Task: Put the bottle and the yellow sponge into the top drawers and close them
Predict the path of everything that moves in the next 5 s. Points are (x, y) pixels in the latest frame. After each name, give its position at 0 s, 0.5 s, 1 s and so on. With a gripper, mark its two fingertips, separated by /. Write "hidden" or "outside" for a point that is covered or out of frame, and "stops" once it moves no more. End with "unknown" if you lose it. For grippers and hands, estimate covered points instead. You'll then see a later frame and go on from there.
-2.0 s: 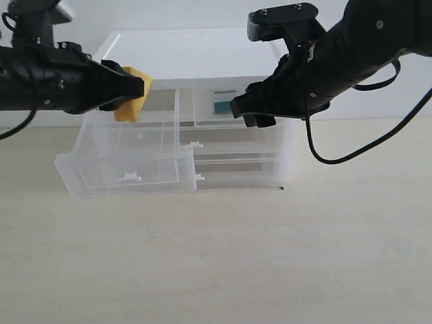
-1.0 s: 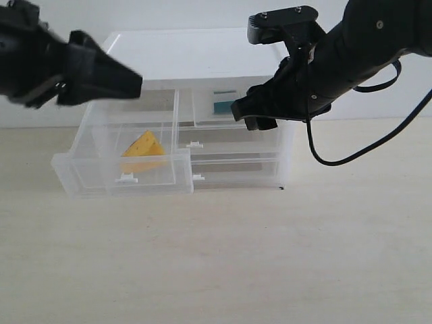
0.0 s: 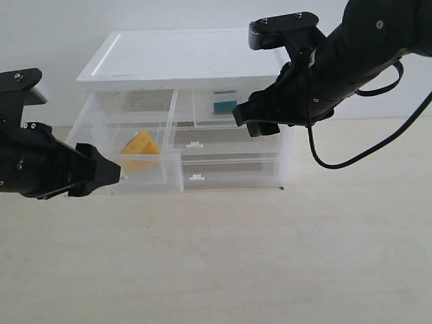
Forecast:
yellow wedge sponge: (140, 153) (134, 133) (134, 145) (134, 153) (134, 153) (134, 153) (143, 144) (150, 131) (151, 127) (150, 125) (153, 111)
small clear plastic drawer: (119, 149) (115, 132) (112, 139) (111, 144) (111, 144) (111, 144) (119, 138) (126, 129) (127, 126) (129, 124) (135, 114)
robot's left gripper: (86, 174)/(122, 177) (98, 134)/(134, 135) (109, 140)/(142, 140) (114, 143)/(143, 143) outside/(36, 155) (55, 185)/(58, 186) (84, 161)/(87, 161) (88, 130)/(91, 130) (70, 145)/(73, 145) (95, 156)/(97, 157) (120, 121)/(122, 122)
robot's right gripper: (250, 130)/(284, 120) (250, 131)/(284, 121) (250, 132)/(285, 122) (251, 134)/(285, 124) (165, 182)/(194, 170) (143, 200)/(143, 200) (166, 160)/(166, 160) (165, 123)/(165, 123) (163, 128)/(163, 128) (166, 150)/(166, 150) (172, 112)/(172, 112)

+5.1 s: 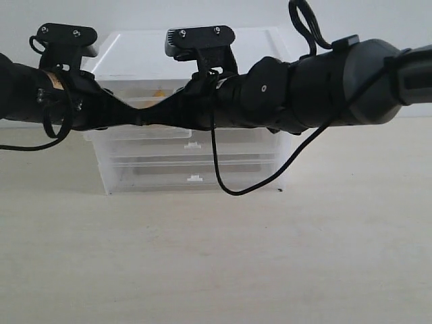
robot's left gripper: (122, 116)/(124, 117) (111, 101)/(114, 101) (109, 100)/(111, 101) (74, 66)/(77, 66) (69, 125)/(72, 125) (61, 149)/(64, 148) outside outside outside outside outside
robot's right gripper: (172, 108)/(172, 108) (173, 103)/(173, 103) (172, 113)/(172, 113) (174, 102)/(174, 102) (269, 112)/(269, 112) (304, 142)/(304, 142) stops

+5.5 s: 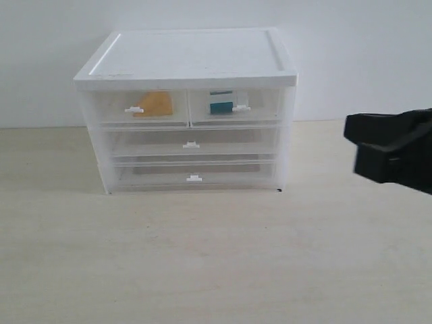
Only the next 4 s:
robot's right gripper: (345, 123)/(345, 123) outside outside outside outside outside stops

